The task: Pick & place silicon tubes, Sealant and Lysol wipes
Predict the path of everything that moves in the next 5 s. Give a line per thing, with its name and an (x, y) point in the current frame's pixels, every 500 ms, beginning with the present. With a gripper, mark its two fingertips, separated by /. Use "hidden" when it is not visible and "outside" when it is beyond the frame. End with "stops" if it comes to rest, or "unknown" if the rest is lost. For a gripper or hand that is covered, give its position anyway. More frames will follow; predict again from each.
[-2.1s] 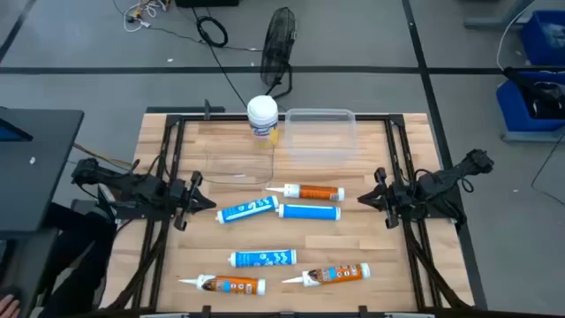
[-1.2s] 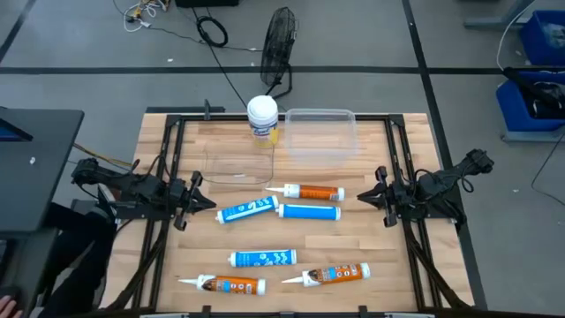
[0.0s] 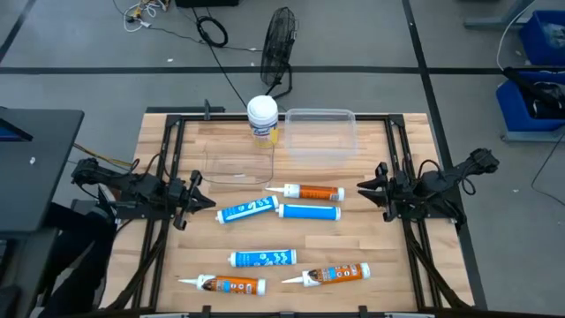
orange sealant tube with white nozzle: (330, 275) (330, 275) (330, 275) (330, 275) (331, 277) (328, 275) (321, 268) (314, 260) (294, 238) (275, 213) (262, 194)
robot's left gripper: (215, 204)/(215, 205) (215, 204)/(215, 205) (215, 204)/(215, 205) (215, 204)/(215, 205) (215, 203)/(215, 204) (216, 202)/(215, 204) (216, 200)/(216, 202) (217, 195)/(214, 205) (215, 190)/(212, 201) (213, 184)/(211, 195) (210, 174)/(208, 187)
robot's right gripper: (357, 192)/(356, 185) (348, 209)/(345, 194) (333, 248)/(330, 231) (344, 283)/(342, 266) (346, 286)/(345, 265) (341, 281)/(341, 263) (332, 275)/(332, 263) (330, 271)/(330, 258) (310, 245)/(312, 233) (282, 221)/(285, 209) (271, 206)/(273, 195)

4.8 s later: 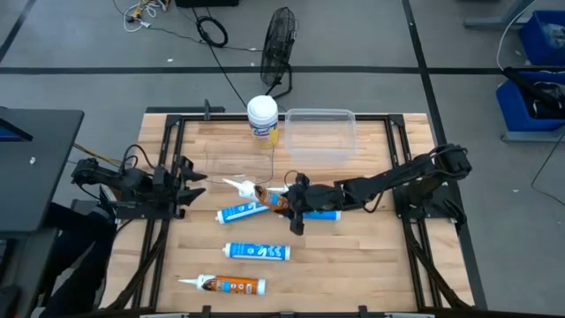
orange sealant tube with white nozzle: (264, 196) (260, 190) (259, 190) (259, 190) (259, 190) (251, 185) (230, 173) (223, 153) (235, 148) (243, 145) (246, 146)
robot's left gripper: (207, 176)/(205, 188) (219, 168)/(218, 182) (237, 172)/(236, 187) (243, 178)/(243, 186) (241, 180)/(241, 184) (234, 174)/(234, 179) (219, 158)/(220, 163) (221, 137)/(223, 141) (233, 126)/(235, 129) (243, 127)/(245, 129) (245, 127)/(249, 131)
robot's right gripper: (274, 210)/(276, 198) (270, 205)/(272, 193) (269, 202)/(271, 190) (269, 203)/(271, 191) (268, 201)/(270, 189) (266, 198)/(269, 181) (267, 199)/(270, 181) (268, 205)/(270, 187) stops

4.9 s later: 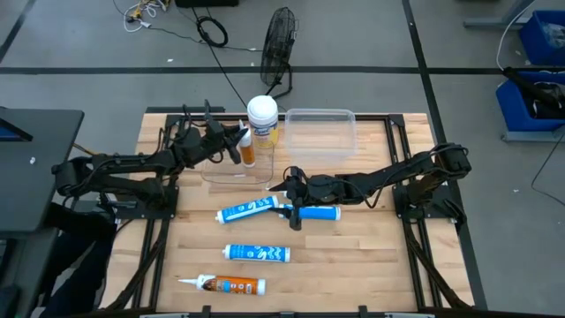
orange sealant tube with white nozzle: (309, 192) (309, 192) (309, 192) (309, 192) (309, 192) (309, 192) (309, 192) (308, 194) (305, 195) (296, 197) (281, 201)
robot's left gripper: (246, 127)/(248, 130) (246, 129)/(251, 136) (232, 118)/(239, 126) (221, 127)/(226, 140) (227, 156)/(226, 172) (228, 178)/(225, 194) (230, 183)/(226, 200) stops
robot's right gripper: (268, 209)/(269, 191) (268, 209)/(269, 191) (269, 210)/(270, 192) (285, 210)/(285, 192) (310, 208)/(310, 191) (322, 204)/(322, 187) (323, 200)/(324, 184) (325, 204)/(326, 189) (323, 204)/(323, 194) (314, 206)/(314, 195) (301, 207)/(300, 195)

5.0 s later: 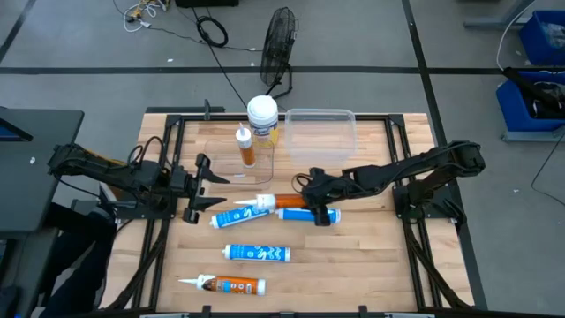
orange sealant tube with white nozzle: (281, 201) (275, 187) (269, 183) (267, 181) (265, 178) (264, 177) (263, 176) (259, 176) (237, 191) (221, 198) (216, 195)
blue silicone tube: (243, 214) (242, 212) (241, 211) (241, 209) (241, 208) (241, 209) (241, 209) (241, 209) (242, 211) (246, 221) (253, 238)
blue silicone tube: (308, 215) (308, 215) (308, 215) (308, 216) (308, 216) (308, 216) (308, 216) (308, 216) (308, 216) (311, 219) (316, 229)
robot's left gripper: (230, 182)/(227, 199) (227, 177)/(225, 194) (228, 174)/(227, 190) (230, 172)/(229, 189) (231, 168)/(232, 185) (234, 165)/(235, 176) (235, 170)/(235, 173) (235, 168)/(236, 170) (237, 161)/(237, 161) (240, 166)/(240, 169) (236, 183)/(237, 197)
robot's right gripper: (301, 207)/(300, 195) (296, 196)/(296, 183) (291, 192)/(291, 178) (287, 190)/(287, 176) (287, 189)/(287, 175) (283, 187)/(284, 173) (283, 188)/(284, 174) (283, 187)/(285, 169) (286, 187)/(287, 171) (289, 187)/(290, 171) (291, 189)/(293, 173)

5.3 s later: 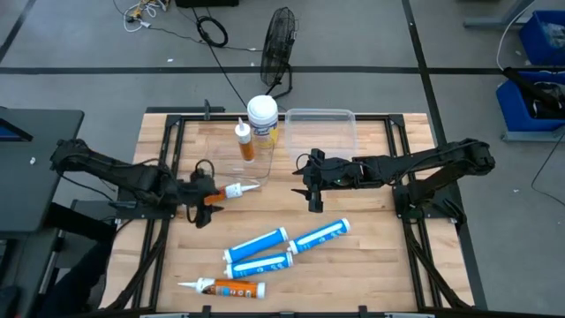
orange sealant tube with white nozzle: (216, 194) (216, 195) (218, 197) (223, 201) (232, 205) (243, 209) (254, 202) (254, 189) (252, 178) (256, 178) (260, 178)
orange sealant tube with white nozzle: (225, 288) (224, 296) (224, 302) stops
blue silicone tube: (319, 236) (322, 245) (326, 251) (329, 258) (332, 265) (335, 272) (340, 279) (343, 287) (346, 293) (348, 299) (351, 302)
blue silicone tube: (259, 266) (260, 274) (261, 280) stops
robot's left gripper: (219, 194)/(222, 209) (205, 192)/(209, 206) (205, 192)/(209, 205) (212, 202)/(216, 215) (219, 209)/(221, 220) (232, 210)/(234, 222) (248, 202)/(248, 215) (250, 188)/(250, 203) (255, 179)/(255, 194) (259, 176)/(259, 191) (262, 178)/(262, 193)
robot's right gripper: (292, 189)/(293, 174) (293, 190)/(294, 174) (293, 190)/(294, 174) (293, 190)/(294, 174) (293, 190)/(294, 174) (291, 189)/(291, 173) (299, 191)/(298, 174) (298, 199)/(295, 180) (275, 198)/(273, 177) (266, 196)/(262, 168) (254, 196)/(251, 171)

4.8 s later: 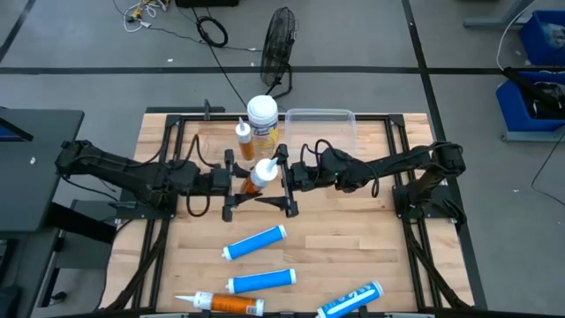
orange sealant tube with white nozzle: (260, 177) (260, 179) (261, 177) (260, 175) (259, 177) (258, 179) (257, 178) (256, 176) (254, 173) (252, 164) (249, 153)
robot's left gripper: (262, 178)/(262, 193) (263, 178)/(263, 193) (257, 172)/(258, 189) (241, 160)/(241, 179) (252, 157)/(253, 175) (258, 158)/(260, 173) (259, 165)/(259, 170) (256, 164)/(256, 169) (254, 158)/(255, 163) (252, 148)/(253, 152) (251, 133)/(252, 137)
robot's right gripper: (254, 198)/(251, 168) (253, 191)/(251, 177) (256, 185)/(255, 171) (258, 183)/(258, 171) (256, 188)/(255, 176) (255, 190)/(254, 178) (255, 187)/(255, 175) (254, 185)/(255, 170) (254, 184)/(255, 165) (262, 190)/(263, 162) (267, 199)/(266, 170)

